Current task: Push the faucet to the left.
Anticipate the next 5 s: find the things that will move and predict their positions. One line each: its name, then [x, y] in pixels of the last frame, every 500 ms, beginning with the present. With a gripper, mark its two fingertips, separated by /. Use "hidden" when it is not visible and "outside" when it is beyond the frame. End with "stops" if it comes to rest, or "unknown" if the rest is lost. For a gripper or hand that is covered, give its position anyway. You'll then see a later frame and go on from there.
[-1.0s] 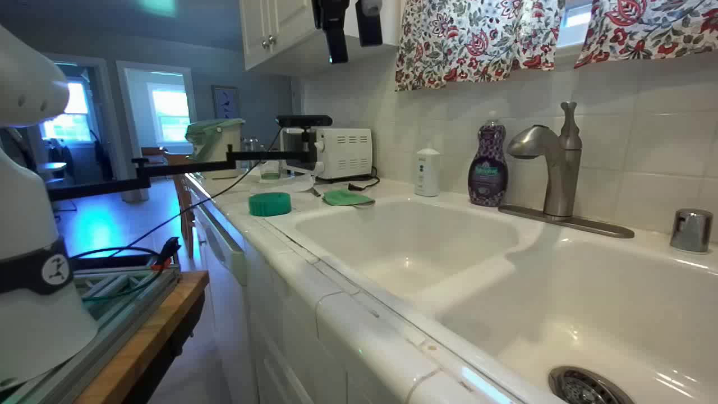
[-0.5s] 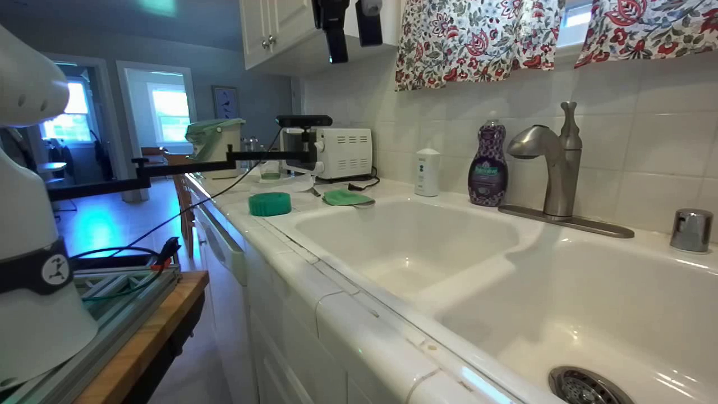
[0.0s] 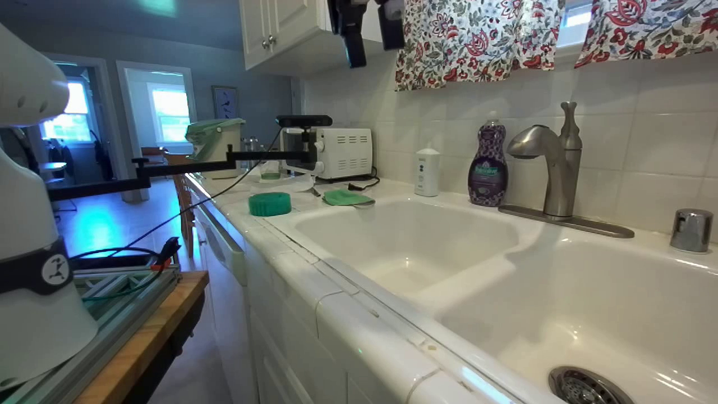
gripper: [397, 49]/[361, 68] [464, 44]/[417, 66] [526, 29]/[470, 51] [558, 40]/[518, 50] [575, 37]/[570, 38] [579, 38]/[578, 38] [566, 86]/[566, 86] [578, 103]/[578, 103] [575, 123]/[574, 123] [562, 133]/[561, 133] [553, 138]/[553, 137]

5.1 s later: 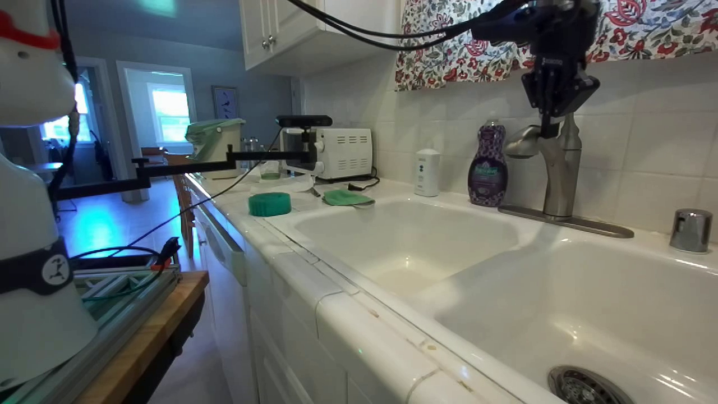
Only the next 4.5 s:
brushed metal faucet spout: [546, 159] [538, 159] [531, 158] [527, 158] stops
gripper: [550, 138]/[550, 138] [526, 140]/[526, 140] [506, 140]/[505, 140] [495, 139]/[494, 139] [484, 138]/[483, 138] [486, 135]/[486, 135] [484, 103]/[483, 103] [474, 63]/[458, 67] [460, 12]/[425, 30] [457, 9]/[421, 28]

